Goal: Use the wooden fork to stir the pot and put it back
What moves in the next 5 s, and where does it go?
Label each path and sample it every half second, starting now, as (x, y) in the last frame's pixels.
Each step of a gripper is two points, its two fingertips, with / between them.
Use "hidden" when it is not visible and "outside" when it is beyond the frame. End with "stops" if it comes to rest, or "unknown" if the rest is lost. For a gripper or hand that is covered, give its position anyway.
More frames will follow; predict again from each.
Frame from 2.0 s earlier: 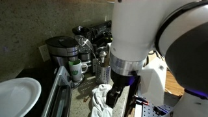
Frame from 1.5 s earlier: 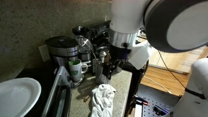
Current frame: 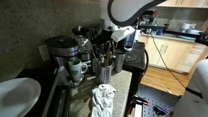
wooden fork: (106, 66) (106, 66) (105, 63) (106, 54) (109, 44) (113, 34) (110, 46) (108, 52) (107, 55) (106, 57) (106, 58)
gripper: (111, 54)/(105, 58) (108, 56)/(107, 56) (107, 53)/(106, 53) (106, 37)/(105, 38) (111, 21)/(109, 21) (116, 17)/(114, 16) (113, 32)/(112, 32) (109, 44)/(108, 44) (109, 44)/(108, 45) (107, 45)/(105, 45) (109, 48)/(107, 48)

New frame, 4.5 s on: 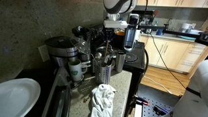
wooden fork: (106, 57) (106, 58) (108, 57) (108, 58) (107, 59) (109, 58) (108, 58) (105, 61) (104, 59) (105, 48) (110, 29)
gripper: (107, 44)/(106, 44) (108, 48)/(107, 48) (113, 45)/(112, 46) (111, 47)/(110, 47) (109, 50)/(108, 50) (113, 47)/(112, 47) (112, 46)/(111, 47) (107, 51)/(105, 51) (108, 49)/(107, 49) (109, 37)/(108, 37) (117, 15)/(116, 15)

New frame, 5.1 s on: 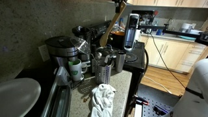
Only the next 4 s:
wooden fork: (111, 26) (113, 30) (114, 40) (112, 48) (111, 54) (109, 60) (108, 62) stops
gripper: (119, 12)/(117, 12) (121, 13)/(120, 12) (121, 27)/(120, 27) (116, 38)/(115, 38) (117, 47)/(115, 47) (116, 53)/(115, 53) (117, 53)/(111, 53) (114, 39)/(103, 39) (111, 20)/(99, 18)

